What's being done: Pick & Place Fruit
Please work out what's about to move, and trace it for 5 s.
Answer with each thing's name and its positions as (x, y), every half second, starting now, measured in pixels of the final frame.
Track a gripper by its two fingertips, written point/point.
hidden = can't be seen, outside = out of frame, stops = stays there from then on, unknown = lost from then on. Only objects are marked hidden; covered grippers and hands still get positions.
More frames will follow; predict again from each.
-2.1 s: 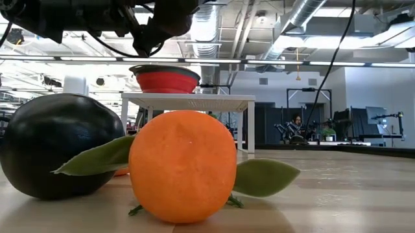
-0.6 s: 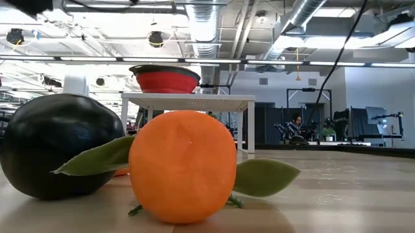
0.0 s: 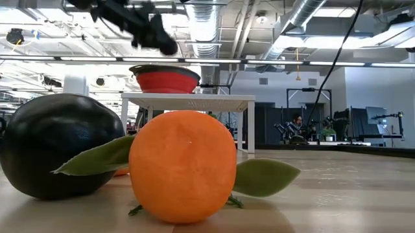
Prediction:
small orange fruit: (122, 164) (122, 164) (122, 164) (122, 164) (122, 164) (122, 164) (122, 164) (122, 164) (124, 155) (127, 140) hidden
robot's left gripper: (168, 49)/(175, 45) (166, 70)/(175, 67) (165, 72)/(176, 67) (163, 27)/(166, 14) (155, 17)/outside (114, 102)/(48, 89) (136, 133)/(94, 126) (139, 140)/(96, 140) (140, 154)/(104, 153) (135, 154)/(107, 152) outside
robot's right gripper: outside outside outside (176, 19)/(201, 13) (241, 67)/(260, 66) (225, 75)/(246, 78) (227, 62)/(246, 66) (228, 63)/(246, 66) (226, 60)/(244, 64) stops

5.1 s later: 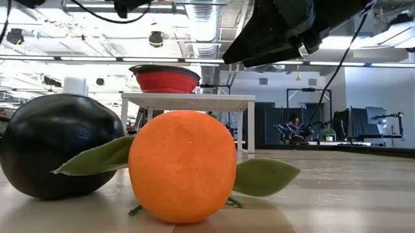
glossy black plum: (63, 146) (63, 146) (63, 146) (63, 146) (63, 146) (63, 146) (71, 146) (85, 146) (101, 145) (144, 59) (171, 21)
robot's left gripper: outside (153, 38)/(160, 34) (156, 65)/(164, 62) (154, 65)/(166, 61) (164, 17)/(165, 1) (157, 21)/outside (108, 93)/(6, 55) (134, 137)/(42, 121) (136, 133)/(75, 123) outside (166, 20)/(175, 20)
robot's right gripper: (226, 60)/(244, 65) (221, 64)/(240, 67) (221, 63)/(241, 67) (221, 63)/(241, 67) (224, 77)/(241, 77) (268, 60)/(276, 64) (258, 66)/(269, 69) (258, 66)/(269, 69) (257, 65)/(269, 69) (252, 67)/(265, 70) (247, 69)/(262, 72)

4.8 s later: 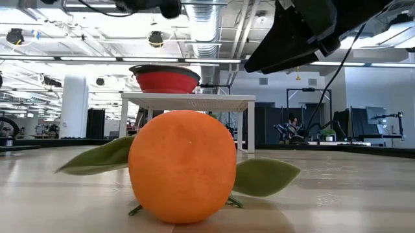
orange with leaves: (182, 167) (182, 167) (182, 167) (182, 167) (182, 167) (182, 167) (182, 167) (185, 167) (191, 168) (194, 160) (192, 137)
glossy black plum: (171, 8) (171, 42) (167, 56) (173, 73) stops
robot's left gripper: (165, 4)/(173, 0) (165, 37)/(175, 40) (161, 52)/(172, 53) (159, 56)/(174, 57) (164, 15)/(171, 2) outside (126, 114)/(111, 95) (168, 157)/(132, 153) (192, 175)/(169, 184) (190, 184)/(173, 189) (196, 120)/(196, 120)
robot's right gripper: (248, 69)/(262, 72) (244, 65)/(260, 70) (244, 65)/(260, 70) (244, 65)/(260, 70) (240, 71)/(255, 73) (279, 94)/(223, 119) (258, 136)/(215, 143) outside/(325, 4) outside outside outside

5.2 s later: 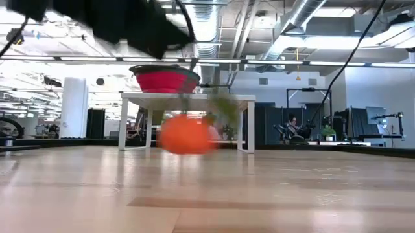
orange with leaves: (191, 128) (121, 146) (121, 147) (121, 148) (120, 148) (120, 148) (120, 148) (122, 147) (134, 122) (173, 24) (161, 32)
robot's left gripper: (191, 41)/(191, 41) outside (96, 37)/(92, 34) (80, 148)/(73, 152) (74, 166)/(70, 169) (110, 59)/(110, 59) (73, 130)/(64, 125) (81, 163)/(76, 166) (77, 160)/(76, 160) (155, 7)/(155, 7) (143, 29)/(143, 29)

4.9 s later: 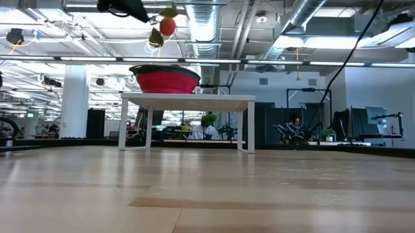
orange with leaves: (164, 26) (155, 47) (152, 62) (152, 71) stops
robot's left gripper: (147, 23)/(147, 22) (139, 44)/(139, 44) (140, 48)/(140, 48) (140, 54)/(139, 55) (142, 50)/(139, 54) (141, 11)/(145, 13) (148, 3)/outside (131, 21)/(129, 14) (4, 21)/(4, 21) outside outside
robot's right gripper: outside outside outside outside outside outside outside (302, 19)/(301, 20) (297, 31)/(297, 31) (271, 53)/(271, 54) (265, 53)/(265, 53)

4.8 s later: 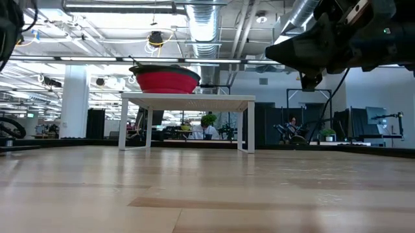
black pen: (13, 149) (13, 149) (13, 149) (13, 149) (13, 149) (20, 144) (38, 132) (56, 120) (117, 73) hidden hidden
robot's left gripper: outside outside outside outside outside outside outside (6, 148)/(11, 146) (123, 88)/(125, 79) outside outside
robot's right gripper: (266, 54)/(266, 54) (264, 53)/(264, 54) (265, 53)/(265, 53) (265, 53)/(265, 53) (265, 53)/(265, 53) (265, 54)/(265, 54) (266, 54)/(266, 54) (270, 51)/(270, 51) (268, 31)/(268, 31) (220, 27)/(225, 49) outside

